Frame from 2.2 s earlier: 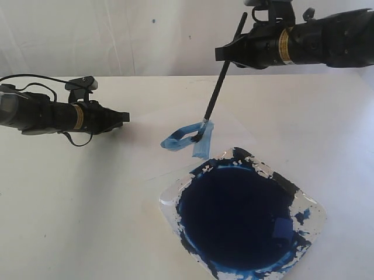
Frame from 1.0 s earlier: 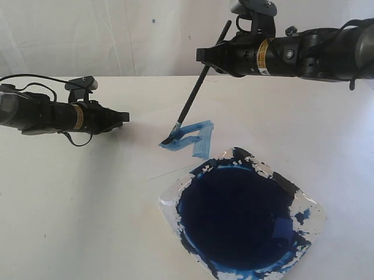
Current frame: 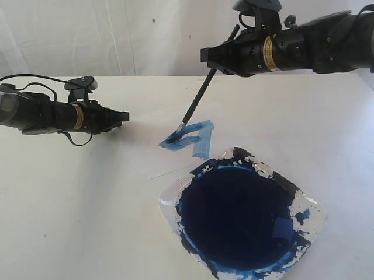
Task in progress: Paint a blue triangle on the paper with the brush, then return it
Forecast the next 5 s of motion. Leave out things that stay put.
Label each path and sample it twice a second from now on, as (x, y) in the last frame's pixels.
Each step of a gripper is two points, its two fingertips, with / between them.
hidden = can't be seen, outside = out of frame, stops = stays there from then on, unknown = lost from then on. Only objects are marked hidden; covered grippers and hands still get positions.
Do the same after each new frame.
black paintbrush: (205, 85) (207, 90) (209, 98) (218, 106) (235, 110) (243, 107) (226, 106) (219, 107) (230, 105) (232, 105) (235, 106)
robot's right gripper: (209, 61)/(215, 61) (207, 61)/(212, 61) (216, 81)/(221, 82) (224, 90)/(229, 91) (250, 93)/(256, 93) (260, 88)/(266, 87) (236, 75)/(242, 75) (225, 90)/(230, 91) (239, 88)/(245, 88) (244, 87)/(250, 88) (245, 87)/(251, 87)

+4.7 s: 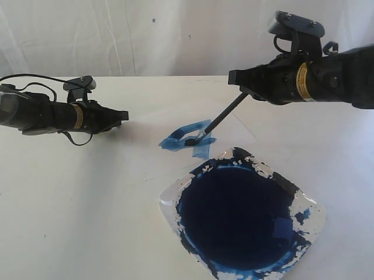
black paintbrush: (233, 106) (236, 106) (238, 107) (257, 103) (258, 56) (262, 67) (269, 95) (276, 123) (284, 151) (282, 159) (289, 171)
robot's left gripper: (166, 99)/(167, 99) (166, 99)/(167, 99) (166, 99)/(167, 99) (166, 98)/(167, 98) (166, 98)/(167, 98) (167, 98)/(168, 97) (149, 64)/(150, 64) (129, 48)/(131, 47) (105, 65)/(107, 65) (107, 101)/(108, 101) (108, 97)/(109, 97)
robot's right gripper: (244, 87)/(250, 88) (247, 89)/(253, 90) (251, 92)/(258, 93) (270, 82)/(277, 82) (265, 45)/(271, 45) (283, 32)/(289, 34) (308, 63)/(313, 66) (313, 101)/(317, 104) (312, 132)/(316, 135) (306, 135)/(311, 138) (321, 154)/(326, 158)

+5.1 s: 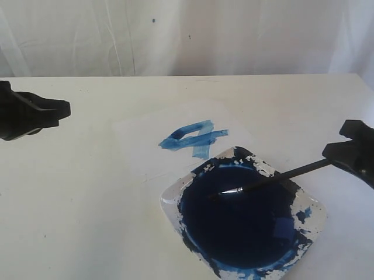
black paintbrush: (290, 174) (292, 181) (290, 220) (285, 226) stops
square dish of blue paint: (242, 215) (237, 219) (231, 234) (230, 237) stops
robot's left gripper: (108, 97)/(110, 97) (109, 96)/(111, 96) (109, 95)/(111, 95) (110, 96)/(112, 96) (62, 41)/(64, 41) (8, 28)/(9, 28) outside outside outside stops
robot's right gripper: (327, 154)/(332, 159) (331, 164)/(339, 172) (336, 190)/(351, 200) (333, 156)/(359, 174) outside (366, 82)/outside (368, 95)/(368, 95) outside stops

